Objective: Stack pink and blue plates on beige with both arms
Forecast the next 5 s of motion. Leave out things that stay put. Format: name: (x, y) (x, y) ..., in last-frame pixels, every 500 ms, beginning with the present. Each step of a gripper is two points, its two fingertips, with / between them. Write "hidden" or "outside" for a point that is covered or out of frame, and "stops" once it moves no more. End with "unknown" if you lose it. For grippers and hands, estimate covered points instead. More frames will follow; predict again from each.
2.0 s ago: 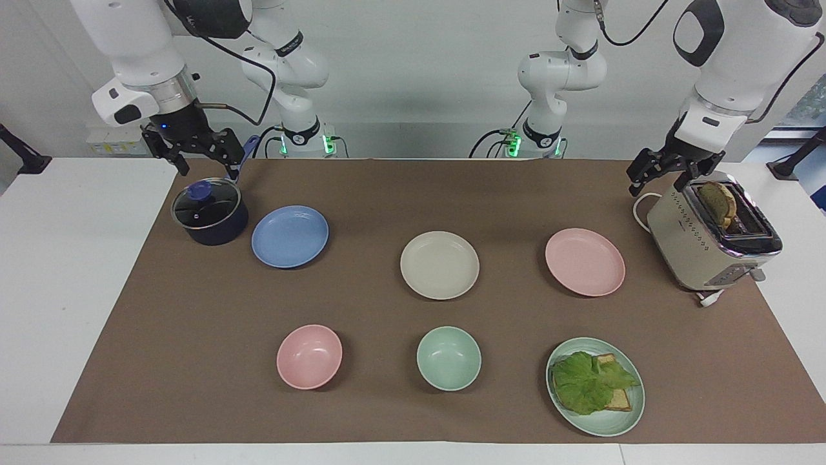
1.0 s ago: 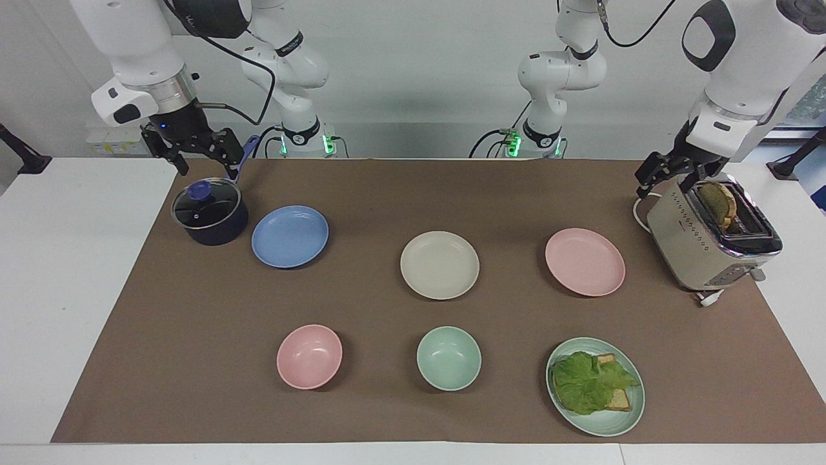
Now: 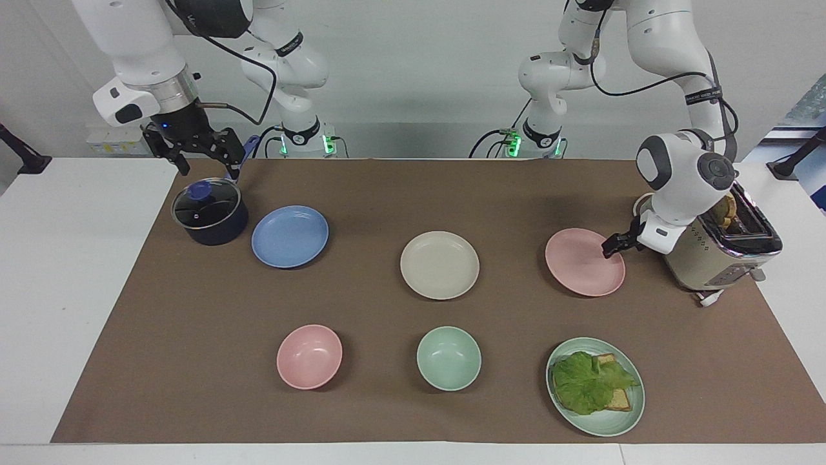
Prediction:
pink plate: (585, 261) (585, 261) (584, 257) (579, 243) (567, 238) (488, 240) (453, 251) (441, 261) stops
robot's left gripper: (608, 255)/(638, 248) (596, 248)/(625, 241) (603, 243)/(611, 241) (614, 228)/(616, 228) (601, 224)/(602, 224) (524, 226)/(525, 226) (482, 238)/(484, 238) (476, 242)/(481, 241) (482, 250)/(512, 242) (551, 258)/(584, 253) (609, 233)/(647, 230)

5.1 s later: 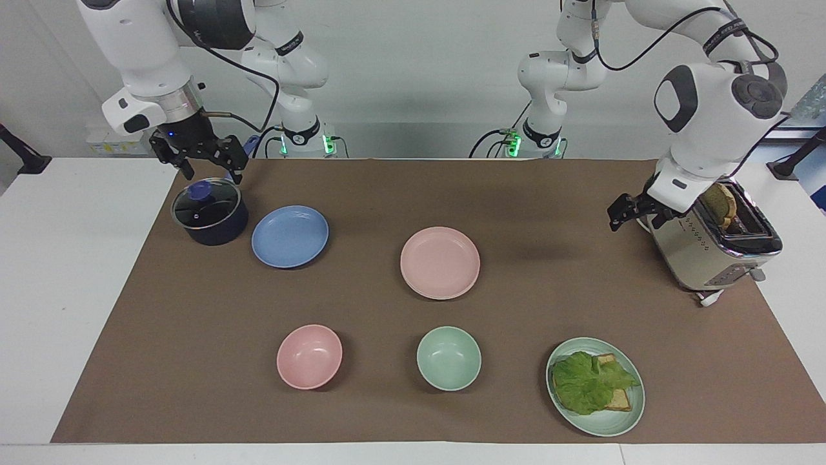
blue plate: (290, 236) (290, 236) (290, 236) (290, 236) (290, 236) (293, 236) (318, 236) (385, 239) (436, 251) (444, 261) (441, 262)
robot's left gripper: (616, 227)/(655, 224) (634, 197)/(676, 195) stops
robot's right gripper: (192, 176)/(237, 181) (206, 208)/(246, 212) (225, 231)/(260, 233) (240, 240)/(271, 240) (248, 239)/(272, 237) (256, 238)/(265, 237) (277, 236)/(279, 236) (351, 233)/(353, 233) (399, 241)/(401, 241) (406, 247)/(408, 248) (401, 247)/(409, 248)

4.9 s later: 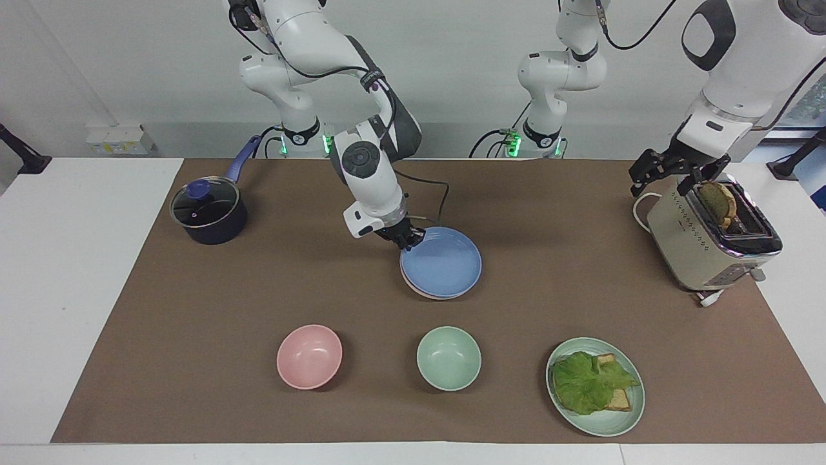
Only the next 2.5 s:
robot's right gripper: (403, 247)/(408, 248) (367, 235)/(398, 241) (298, 223)/(336, 229) (227, 197)/(270, 201) (209, 167)/(254, 172) (210, 168)/(256, 170)

